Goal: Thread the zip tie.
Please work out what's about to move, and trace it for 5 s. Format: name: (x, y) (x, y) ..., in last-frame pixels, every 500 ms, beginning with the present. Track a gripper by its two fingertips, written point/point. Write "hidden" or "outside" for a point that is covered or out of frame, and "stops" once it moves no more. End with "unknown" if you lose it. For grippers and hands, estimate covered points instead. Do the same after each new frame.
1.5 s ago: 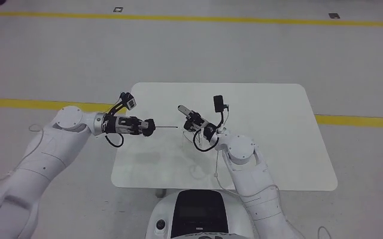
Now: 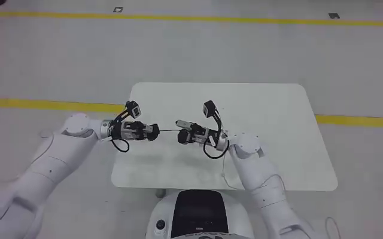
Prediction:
robot's left gripper: (159, 131)/(159, 131) (158, 133)/(158, 132) (158, 133)/(158, 132) (158, 133)/(158, 132) (158, 133)/(158, 132) (158, 133)/(158, 132) (158, 133)/(158, 132) (156, 141)/(152, 123) (160, 148)/(157, 129) (165, 149)/(163, 131) (165, 149)/(162, 131)
robot's right gripper: (177, 121)/(179, 136) (181, 123)/(179, 138) (180, 127)/(178, 137) (178, 129)/(177, 133) (179, 129)/(178, 131) (178, 131)/(177, 132) (178, 131)/(178, 132) (179, 130)/(179, 130) (177, 133)/(177, 133) (172, 134)/(172, 134) (170, 135)/(170, 136)

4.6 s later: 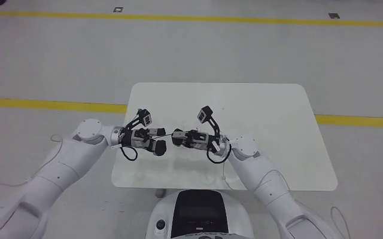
black zip tie: (163, 136) (162, 136) (162, 136) (162, 137) (162, 137) (162, 137) (161, 138) (160, 139) (158, 138) (156, 137) (155, 135)
robot's left gripper: (165, 149)/(163, 131) (166, 150)/(163, 132) (168, 145)/(166, 135) (168, 140)/(167, 137) (168, 140)/(167, 136) (168, 140)/(167, 136) (168, 141)/(168, 137) (168, 140)/(168, 138) (168, 139)/(168, 139) (167, 141)/(167, 141) (166, 136)/(166, 135)
robot's right gripper: (171, 134)/(171, 135) (170, 135)/(170, 135) (171, 134)/(171, 134) (172, 138)/(171, 138) (172, 138)/(172, 138) (174, 136)/(174, 137) (170, 140)/(170, 140) (170, 140)/(170, 141) (171, 138)/(171, 139) (183, 127)/(178, 144) (183, 127)/(179, 144)

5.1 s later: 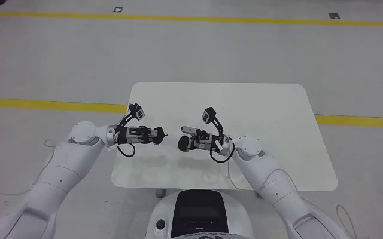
black zip tie: (154, 134) (153, 133) (152, 131) (151, 129) stops
robot's left gripper: (164, 135)/(164, 134) (163, 132)/(163, 132) (161, 130)/(161, 130) (160, 125)/(160, 125) stops
robot's right gripper: (183, 127)/(179, 144) (183, 127)/(179, 144) (183, 127)/(179, 144) (183, 127)/(179, 144) (183, 122)/(187, 136) (174, 132)/(195, 137) (176, 133)/(202, 134) (177, 136)/(205, 132) (175, 136)/(204, 127) (175, 139)/(203, 128) (178, 142)/(204, 127)

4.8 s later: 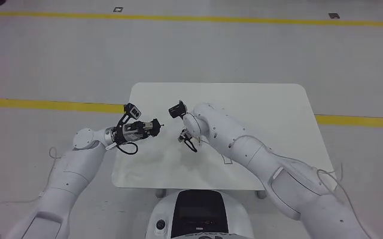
robot's right gripper: (177, 141)/(203, 126) (178, 144)/(203, 128) (176, 144)/(201, 127) (182, 141)/(197, 131) (192, 136)/(192, 136) (191, 138)/(191, 138) (193, 142)/(193, 142) (190, 142)/(191, 142) (187, 145)/(191, 140) stops

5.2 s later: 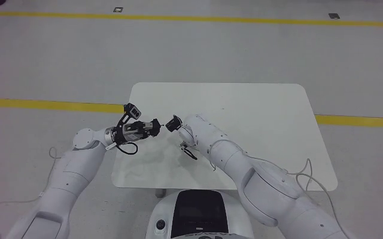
black zip tie: hidden hidden hidden hidden (189, 128) (185, 120) (183, 114) (183, 115) (178, 117) (173, 118) (169, 119)
robot's right gripper: (189, 144)/(192, 141) (190, 140)/(190, 140) (190, 136)/(191, 136) (191, 134)/(191, 134) (192, 132)/(192, 132) (184, 119)/(185, 119) (181, 115)/(182, 114) (184, 113)/(184, 113) (175, 116)/(175, 116) (174, 117)/(175, 117) (168, 117)/(168, 117)

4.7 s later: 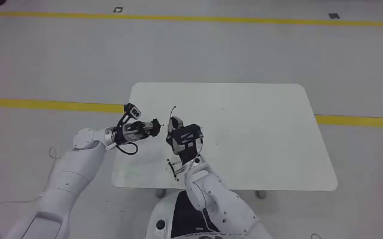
black zip tie: (171, 119) (168, 119) (165, 119) (165, 119) (165, 119) (165, 119) (164, 119) (164, 120) stops
robot's right gripper: (170, 118)/(170, 118) (167, 117)/(167, 117) (165, 117)/(165, 117) (165, 117)/(166, 117) (165, 117)/(165, 117) (165, 117)/(165, 117) (164, 117)/(164, 117) (163, 118)/(163, 118) stops

